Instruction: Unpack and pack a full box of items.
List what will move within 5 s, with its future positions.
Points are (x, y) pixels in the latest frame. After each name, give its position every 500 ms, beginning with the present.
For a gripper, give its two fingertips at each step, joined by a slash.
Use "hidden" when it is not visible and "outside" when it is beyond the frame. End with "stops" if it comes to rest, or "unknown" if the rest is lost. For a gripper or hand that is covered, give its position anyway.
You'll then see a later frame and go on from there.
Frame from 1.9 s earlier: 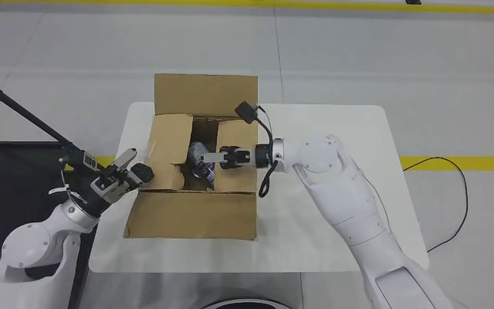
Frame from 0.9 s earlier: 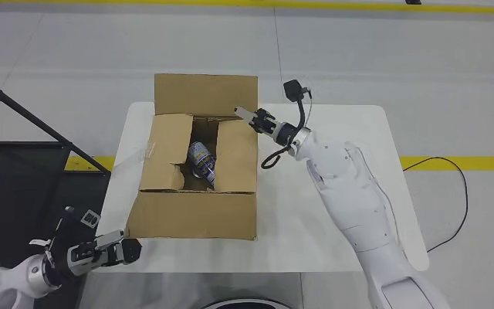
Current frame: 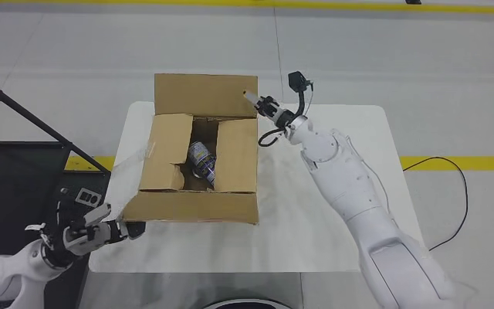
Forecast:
robot's left gripper: (146, 221)/(105, 207) (148, 195)/(105, 177) (149, 186)/(116, 170) (153, 186)/(125, 169) (158, 185)/(139, 168) (163, 182)/(149, 166) (160, 179)/(143, 162) (123, 176)/(95, 158) (113, 183)/(78, 164) (122, 196)/(94, 175) (128, 186)/(103, 163)
robot's right gripper: (243, 92)/(263, 103) (246, 82)/(257, 93) (252, 77)/(254, 86) (254, 87)/(245, 99) (242, 93)/(238, 115) (235, 105)/(233, 130) (232, 119)/(231, 145) (230, 124)/(234, 148) stops

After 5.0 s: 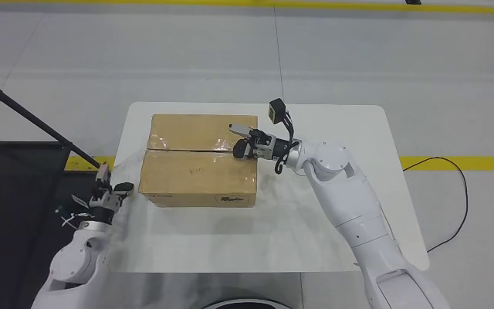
clear packing tape strip: (131, 160) (130, 159) (127, 156) (113, 148) (110, 142) (114, 137) (119, 132) (133, 131) (150, 130) (162, 129) (171, 130)
robot's left gripper: (128, 186)/(103, 163) (136, 174)/(114, 149) (119, 157)/(90, 136) (87, 135)/(45, 119) (83, 121)/(36, 105) (94, 108)/(44, 91) (103, 102)/(56, 84) (136, 107)/(101, 92) (160, 106)/(128, 86) (180, 105)/(156, 84) (197, 107)/(176, 82)
robot's right gripper: (230, 125)/(235, 149) (230, 125)/(235, 149) (230, 125)/(235, 149) (230, 125)/(235, 149) (230, 125)/(235, 149) (235, 122)/(239, 145) (238, 125)/(241, 149) (240, 127)/(242, 151) (245, 126)/(245, 147) (257, 127)/(254, 145) (264, 129)/(259, 147)

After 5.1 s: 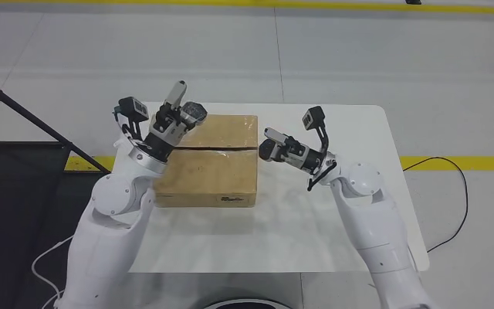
clear packing tape strip: (172, 130) (178, 132) (186, 134) (191, 136) (196, 141) (200, 148) (205, 151) stops
robot's left gripper: (200, 108)/(180, 83) (211, 111)/(198, 85) (223, 113)/(214, 87) (229, 117)/(223, 92) (238, 117)/(233, 91) (238, 113)/(234, 88) (223, 106)/(212, 82) (208, 105)/(192, 80) (183, 98)/(154, 73) (163, 109)/(124, 88) (150, 123)/(113, 103)
robot's right gripper: (266, 129)/(260, 147) (279, 131)/(270, 148) (263, 128)/(253, 147) (240, 127)/(234, 148) (242, 126)/(236, 148) (245, 128)/(239, 150) (253, 128)/(251, 150) (254, 131)/(255, 153) (250, 135)/(253, 151) (250, 138)/(254, 149) (262, 132)/(268, 148)

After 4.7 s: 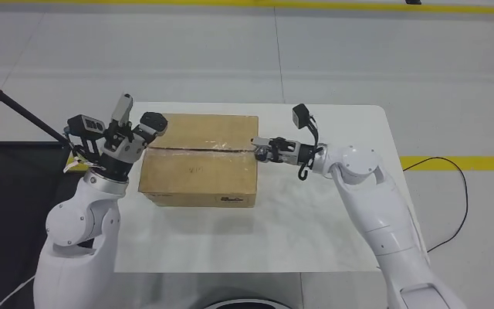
robot's left gripper: (161, 117)/(124, 96) (132, 127)/(91, 109) (104, 155)/(66, 139) (133, 176)/(98, 159) (141, 181)/(106, 164) (138, 181)/(100, 164) (138, 180)/(100, 163) (139, 179)/(101, 161) (141, 178)/(103, 160) stops
robot's right gripper: (251, 138)/(256, 150) (268, 125)/(273, 143) (222, 125)/(229, 136) (188, 144)/(188, 144) (173, 142)/(174, 142) (184, 142)/(184, 142) (194, 142)/(194, 142) (206, 146)/(207, 146) (223, 146)/(223, 146) (244, 145)/(244, 145) (254, 141)/(255, 141)

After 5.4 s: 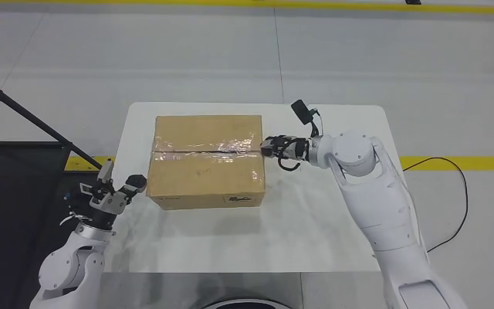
robot's left gripper: (143, 178)/(107, 160) (144, 179)/(109, 161) (147, 181)/(111, 163) (147, 184)/(110, 167) (125, 191)/(82, 176) (111, 199)/(63, 186) (111, 199)/(62, 186) (114, 199)/(67, 185) (117, 197)/(71, 183) (115, 191)/(67, 176) (120, 191)/(75, 176)
robot's right gripper: (260, 145)/(260, 145) (262, 146)/(262, 146) (264, 134)/(264, 134) (218, 144)/(218, 144) (185, 150)/(185, 150) (157, 156)/(157, 156) (166, 151)/(166, 151) (179, 142)/(179, 143) (185, 123)/(185, 123) (259, 119)/(260, 119) (271, 136)/(272, 136)

